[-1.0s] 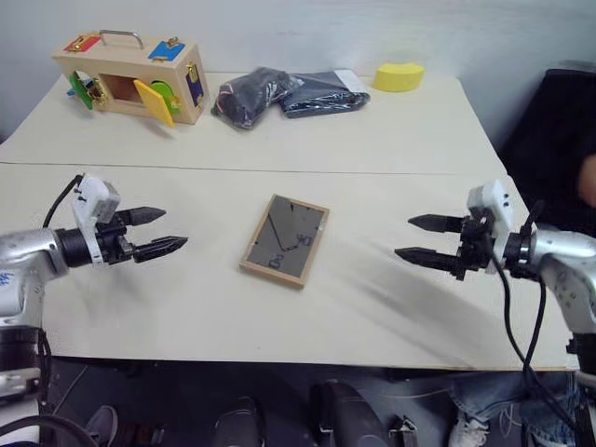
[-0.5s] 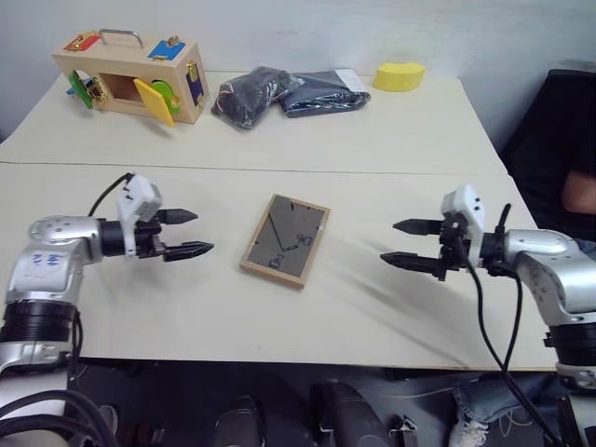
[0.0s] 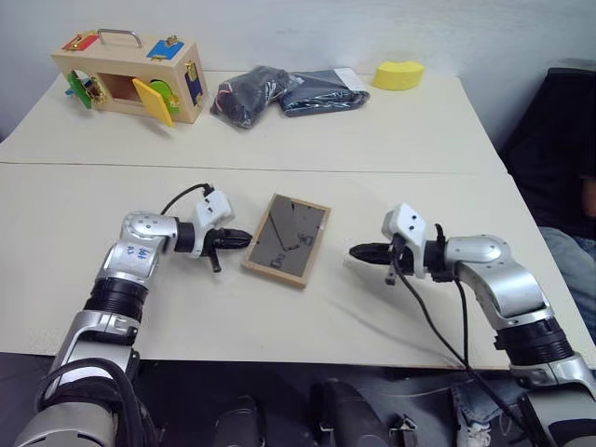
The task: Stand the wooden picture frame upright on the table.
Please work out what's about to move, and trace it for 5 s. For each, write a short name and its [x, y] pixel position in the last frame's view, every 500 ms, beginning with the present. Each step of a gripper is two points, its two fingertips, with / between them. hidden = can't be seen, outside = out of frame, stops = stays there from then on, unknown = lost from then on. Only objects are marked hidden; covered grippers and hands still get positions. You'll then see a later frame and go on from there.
wooden picture frame: [287, 240] [306, 245] [305, 245] [304, 238] [304, 232] [308, 223] [306, 218] [297, 216] [287, 214] [292, 195] [301, 207]
left gripper: [252, 237]/[250, 242] [260, 270]/[262, 272] [277, 263]/[283, 259] [293, 263]/[299, 256] [288, 260]/[293, 255] [289, 254]/[294, 249] [286, 250]/[291, 246] [276, 245]/[281, 240] [266, 239]/[270, 235] [188, 209]/[194, 236] [210, 220]/[222, 258]
right gripper: [350, 250]/[349, 252] [342, 253]/[341, 255] [337, 261]/[336, 264] [335, 261]/[334, 266] [334, 247]/[329, 262] [323, 220]/[309, 251] [341, 195]/[326, 232] [325, 195]/[315, 221] [310, 194]/[305, 210] [320, 180]/[317, 198] [314, 235]/[309, 240]

